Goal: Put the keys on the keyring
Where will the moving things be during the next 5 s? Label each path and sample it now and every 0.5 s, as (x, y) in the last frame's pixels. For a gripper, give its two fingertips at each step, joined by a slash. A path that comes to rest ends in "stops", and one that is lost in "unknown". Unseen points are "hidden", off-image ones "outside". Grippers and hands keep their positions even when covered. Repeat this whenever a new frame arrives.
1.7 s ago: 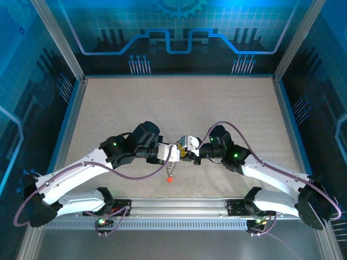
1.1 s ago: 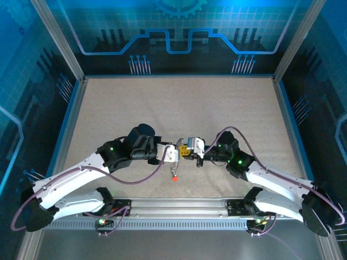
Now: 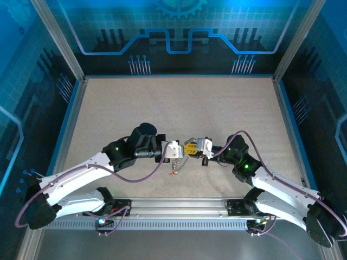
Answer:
large metal keyring: (183, 155) (180, 152) (180, 153) (181, 155) (181, 155) (181, 155) (182, 156) (181, 158) (178, 158) stops
key with red tag: (173, 173) (177, 173) (178, 176) (177, 177) (173, 176) (175, 178) (175, 180) (168, 178) (166, 174) (163, 171) (171, 178)
key with red-framed tag: hidden hidden hidden hidden hidden hidden (185, 155) hidden hidden (189, 161) hidden
robot's left gripper: (181, 147)/(181, 147) (178, 144)/(178, 144) (177, 147)/(177, 147) (178, 147)/(177, 149) (177, 143)/(177, 148) (180, 144)/(180, 150) (180, 148)/(180, 155) (179, 151)/(179, 151) (177, 149)/(177, 149) stops
robot's right gripper: (184, 148)/(184, 148) (184, 151)/(184, 147) (182, 151)/(183, 144) (181, 149)/(181, 148) (184, 149)/(184, 149) (184, 149)/(184, 149) (185, 150)/(185, 150) (183, 151)/(183, 151) (182, 154)/(183, 148) (179, 153)/(180, 149) (180, 149)/(180, 149)

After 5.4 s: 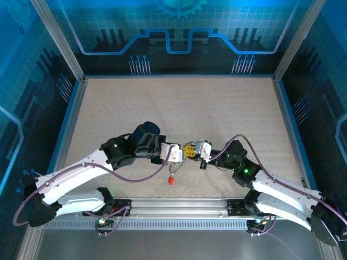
key with red tag: (171, 180) (171, 173) (171, 174) (173, 177) (176, 179) (178, 181) (176, 180) (172, 179) (168, 178) (170, 181) (181, 181)
robot's right gripper: (184, 150)/(184, 150) (185, 148)/(185, 148) (185, 152)/(186, 148) (181, 153)/(183, 144) (178, 153)/(178, 151) (178, 155)/(178, 152) (178, 153)/(178, 153) (181, 152)/(181, 152) (182, 152)/(182, 152) (182, 156)/(182, 151) (178, 155)/(178, 149)

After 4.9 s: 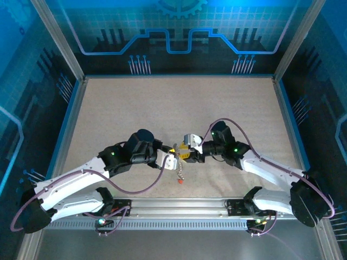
robot's right gripper: (180, 156)/(180, 149) (175, 156)/(175, 154) (176, 152)/(176, 152) (179, 152)/(179, 152) (179, 150)/(179, 150) (180, 151)/(180, 151) (182, 150)/(182, 150) (184, 151)/(184, 150) (182, 152)/(182, 152) (180, 155)/(180, 153) (184, 152)/(184, 144)

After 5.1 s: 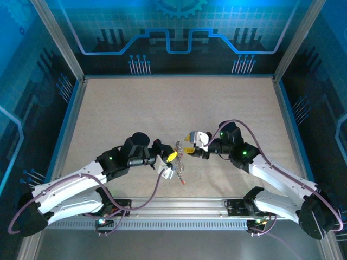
large metal keyring: (179, 161) (182, 165) (185, 165) (187, 166) (184, 166) (181, 167) (181, 168) (183, 169) (184, 171) (184, 173) (180, 175)
key with red tag: (183, 182) (185, 186) (192, 181) (198, 176) (193, 182) (184, 188) (184, 191) (189, 192) (195, 189) (192, 191) (179, 196)
key with red-framed tag: (182, 154) (180, 155) (180, 155) (178, 157) (179, 159) (180, 157) (180, 156) (179, 158) (179, 160) (179, 162) (181, 162)
robot's left gripper: (176, 153)/(176, 153) (178, 154)/(178, 155) (179, 156)/(179, 156) (179, 157)/(179, 158) (179, 158)/(179, 158) (179, 158)/(179, 158) (179, 159)/(179, 159) (179, 161)/(179, 161) (180, 161)/(180, 162) (180, 162)/(180, 162) (180, 165)/(179, 165)
robot's right gripper: (184, 148)/(185, 140) (182, 152)/(180, 143) (180, 156)/(177, 146) (182, 154)/(180, 145) (183, 159)/(181, 150) (183, 159)/(182, 151) (183, 160)/(181, 151) (184, 163)/(181, 153) (183, 160)/(180, 152) (183, 165)/(180, 157) (183, 168)/(179, 160)

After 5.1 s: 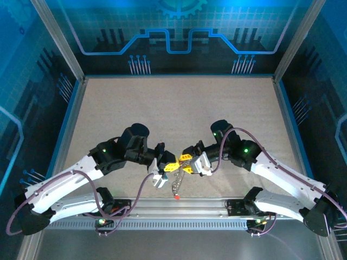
large metal keyring: (179, 176) (178, 174) (181, 174) (183, 175) (184, 174) (182, 170) (180, 166) (180, 165) (182, 163) (181, 161) (183, 160)
key with red tag: (176, 197) (176, 196) (183, 193) (191, 190) (195, 187) (196, 182) (196, 177) (193, 181) (195, 182) (184, 184) (195, 175)
key with red-framed tag: (181, 162) (181, 161) (180, 162) (180, 162) (180, 162) (180, 160) (179, 158) (180, 154) (180, 150) (181, 147) (181, 147)
second key with red tag: hidden hidden hidden hidden hidden hidden hidden (167, 166) (173, 166) (173, 159) (175, 161)
key with blue tag: hidden hidden hidden hidden (176, 173) (177, 169) (179, 166) (178, 165) hidden hidden hidden
robot's left gripper: (179, 166)/(179, 166) (179, 166)/(179, 166) (179, 166)/(179, 166) (179, 167)/(179, 167) (179, 167)/(179, 167) (177, 162)/(174, 168) (176, 161)/(172, 170) (177, 152)/(176, 165) (164, 141)/(171, 164) (170, 147)/(174, 160) (173, 149)/(177, 160)
robot's right gripper: (183, 168)/(180, 160) (182, 165)/(181, 160) (182, 166)/(180, 161) (181, 168)/(179, 163) (180, 167)/(179, 165) (179, 164)/(179, 164) (179, 157)/(179, 157) (179, 154)/(179, 154) (180, 149)/(180, 149) (180, 147)/(180, 146) (180, 146)/(180, 146)

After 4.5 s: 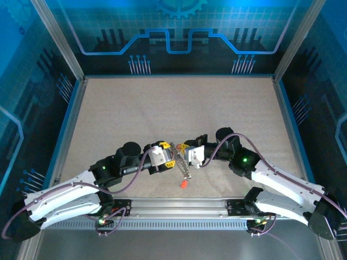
large metal keyring: (181, 161) (183, 160) (184, 158) (183, 159) (183, 160) (184, 161) (183, 162) (180, 161) (175, 159) (179, 149) (187, 133)
key with red tag: (184, 184) (195, 175) (203, 169) (199, 167) (198, 167) (200, 173) (194, 180) (182, 182) (172, 179) (178, 169) (190, 158)
key with red-framed tag: (181, 147) (181, 147) (181, 146) (181, 146) (181, 147) (181, 148) (181, 149) (181, 147) (181, 143) (183, 131) (188, 114)
second key with red tag: (173, 159) (175, 161) (176, 162) (170, 168) (169, 172) (172, 171) hidden hidden (188, 160) (184, 147) hidden
robot's left gripper: (170, 147)/(174, 160) (173, 149)/(177, 160) (173, 149)/(175, 154) (174, 151)/(174, 154) (174, 155)/(174, 156) (175, 155)/(175, 157) (175, 155)/(175, 155) (173, 151)/(173, 151) (175, 143)/(175, 143) (179, 134)/(179, 134) (183, 113)/(183, 113)
robot's right gripper: (180, 147)/(180, 146) (181, 146)/(181, 146) (181, 146)/(181, 145) (181, 146)/(181, 145) (181, 147)/(181, 146) (181, 148)/(181, 147) (181, 148)/(181, 148) (181, 149)/(181, 149) (182, 146)/(182, 145) (184, 144)/(186, 132) (191, 142)/(196, 126)

